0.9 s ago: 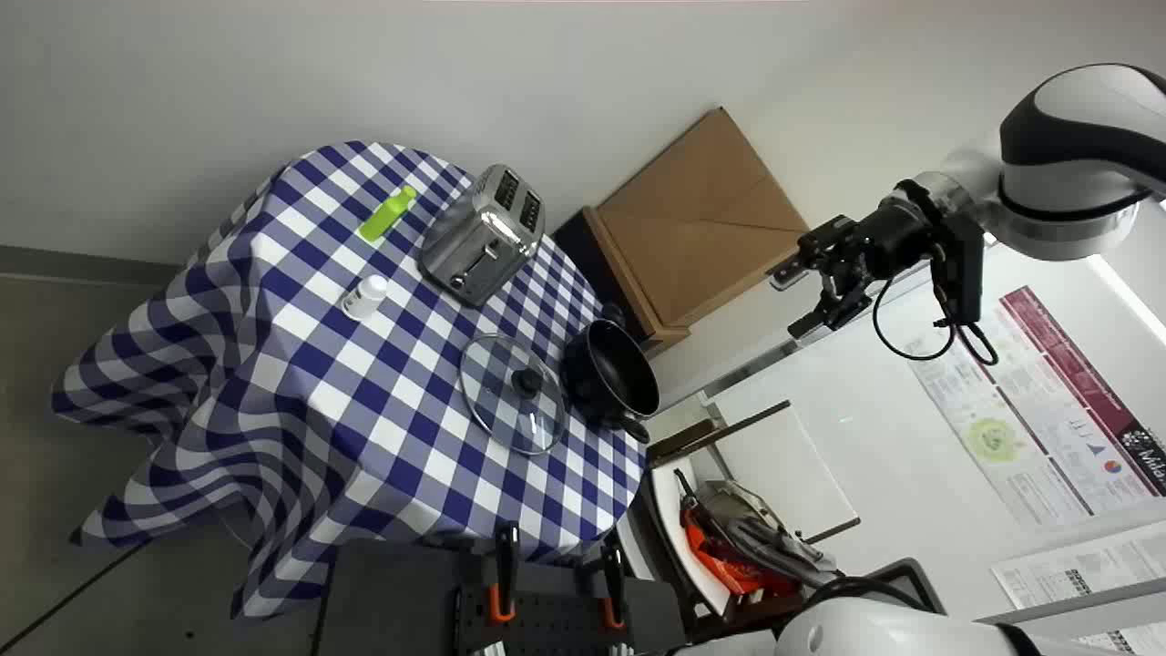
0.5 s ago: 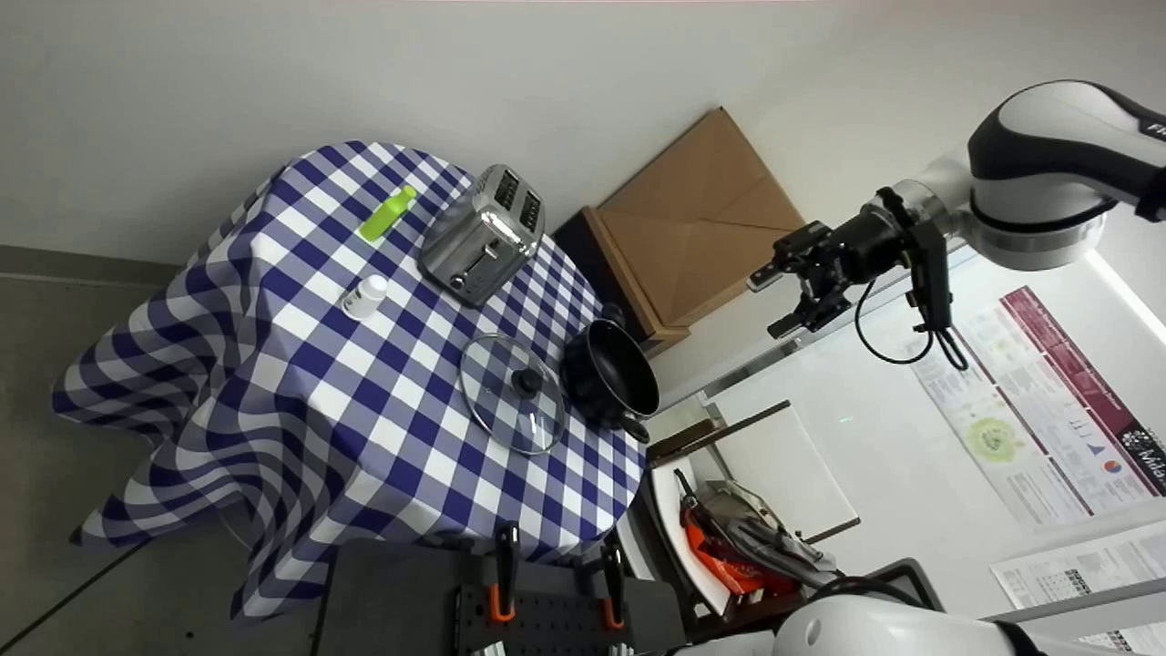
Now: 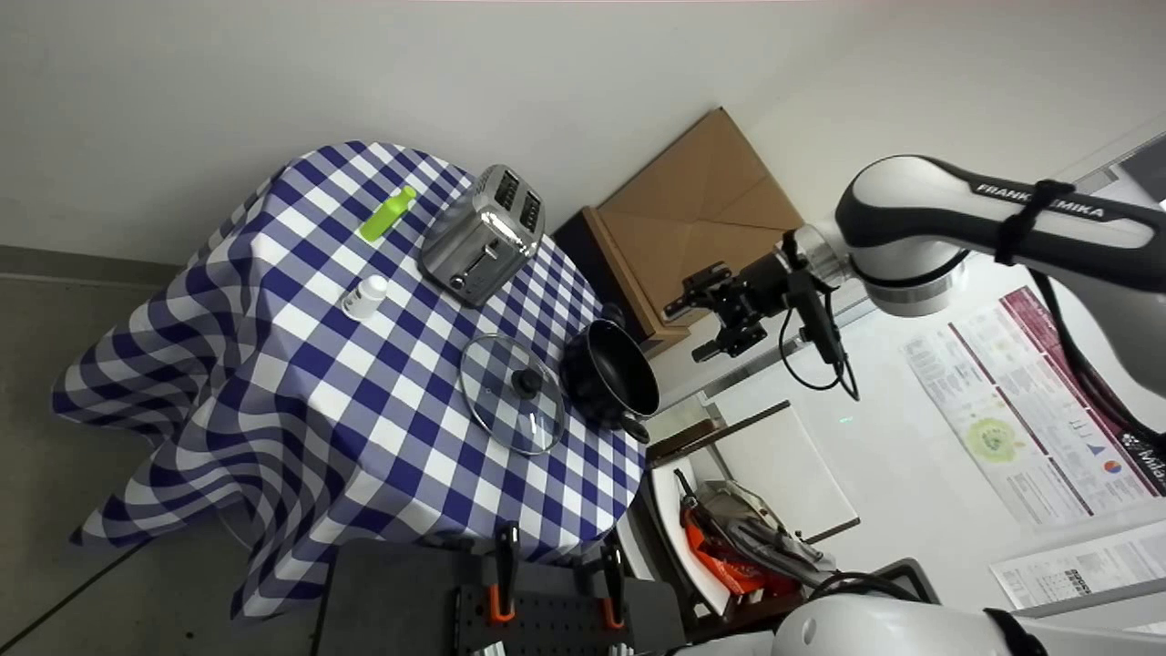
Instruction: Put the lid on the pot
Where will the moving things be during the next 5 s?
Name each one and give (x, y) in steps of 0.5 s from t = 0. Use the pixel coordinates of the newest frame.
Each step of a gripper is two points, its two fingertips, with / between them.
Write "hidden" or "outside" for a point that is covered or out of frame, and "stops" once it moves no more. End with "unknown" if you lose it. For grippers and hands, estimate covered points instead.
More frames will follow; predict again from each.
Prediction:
glass lid with black knob: (514, 394) (514, 394) (514, 394) (514, 394) (514, 394) (513, 393) (512, 392) (536, 414) (605, 418) (667, 397) (669, 381)
gripper: (694, 357)/(665, 321) (643, 386)/(608, 356) (608, 398)/(575, 370) (580, 394)/(547, 367) (552, 392)/(517, 368) (536, 389)/(511, 373) (535, 386)/(516, 374) (559, 409)/(539, 398) (629, 414)/(611, 400) (690, 396)/(674, 379) (691, 382)/(676, 366)

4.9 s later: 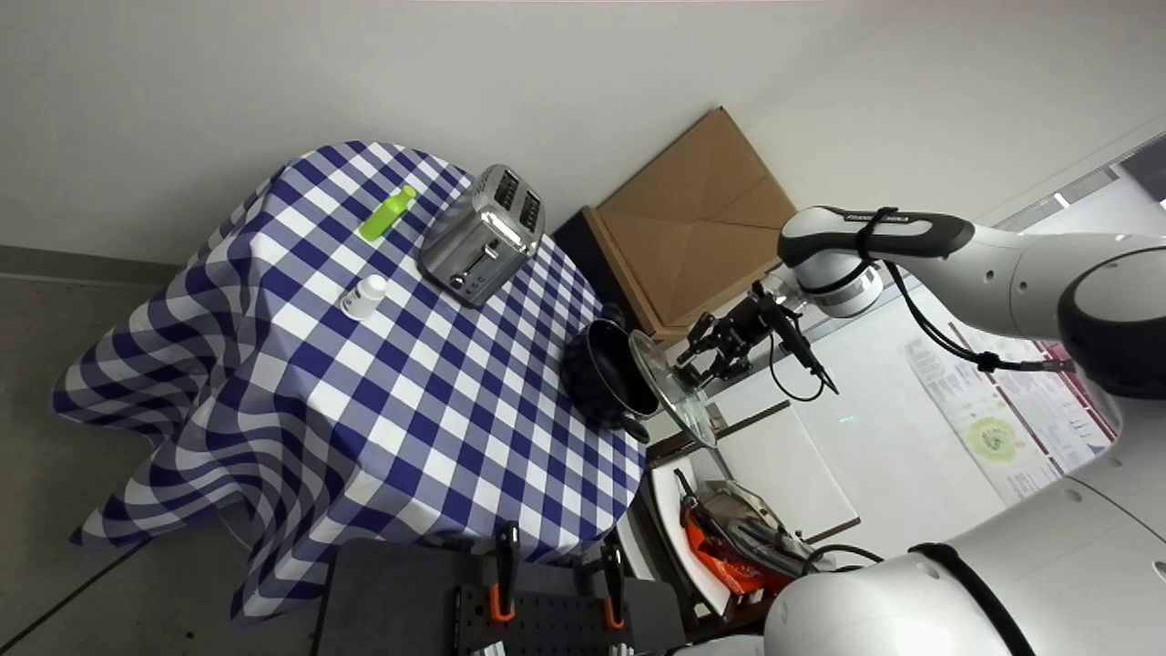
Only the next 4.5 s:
glass lid with black knob: (674, 388) (657, 364) (641, 362) (629, 363) stops
gripper: (695, 388)/(680, 371) (678, 366)/(664, 351) (660, 359)/(646, 344) (650, 363)/(636, 349) (649, 366)/(635, 352) (646, 365)/(632, 350) (642, 365)/(628, 348) (641, 371)/(618, 340) (634, 388)/(605, 361) (596, 384)/(561, 356)

